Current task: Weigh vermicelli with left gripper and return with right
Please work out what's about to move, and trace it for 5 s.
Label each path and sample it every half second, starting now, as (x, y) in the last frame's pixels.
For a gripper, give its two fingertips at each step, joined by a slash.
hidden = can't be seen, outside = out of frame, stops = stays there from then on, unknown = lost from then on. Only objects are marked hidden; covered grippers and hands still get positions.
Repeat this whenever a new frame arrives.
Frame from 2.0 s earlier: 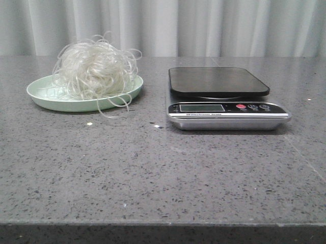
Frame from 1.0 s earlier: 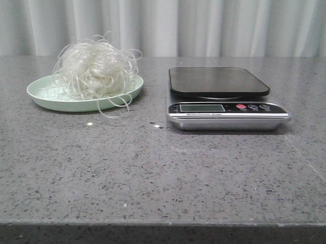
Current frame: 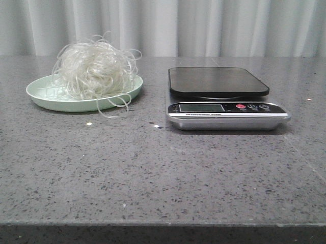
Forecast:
white vermicelli bundle: (96, 70) (96, 70) (96, 70) (97, 72) (103, 74) (112, 51) (151, 15) (221, 26) (224, 51) (220, 58) (219, 55)
left gripper: outside outside outside (100, 58)/(70, 56) (111, 67)/(85, 65) (109, 66)/(92, 64) outside (238, 9)/(220, 7) (229, 34)/(209, 31) (226, 45)/(193, 40) (221, 17)/(182, 22)

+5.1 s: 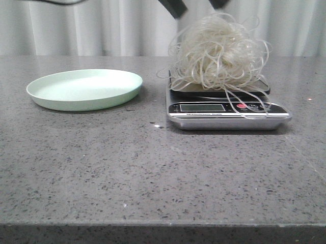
white vermicelli bundle: (219, 54) (219, 54) (219, 54) (219, 54) (219, 54) (219, 54) (219, 54) (218, 55) (217, 55) (211, 58) (211, 57)
right gripper: outside outside outside outside outside outside outside outside (214, 39)/(249, 33) (212, 56)/(239, 54) (213, 56)/(237, 55)

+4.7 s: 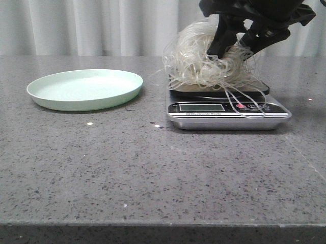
white vermicelli bundle: (210, 58) (211, 55) (208, 22) (171, 6) (103, 34) (78, 65) (88, 70) (96, 70) stops
right gripper: (212, 59)/(237, 58) (214, 55)/(237, 53) outside outside outside (68, 36)/(84, 34) (60, 34)/(92, 33) outside outside outside outside

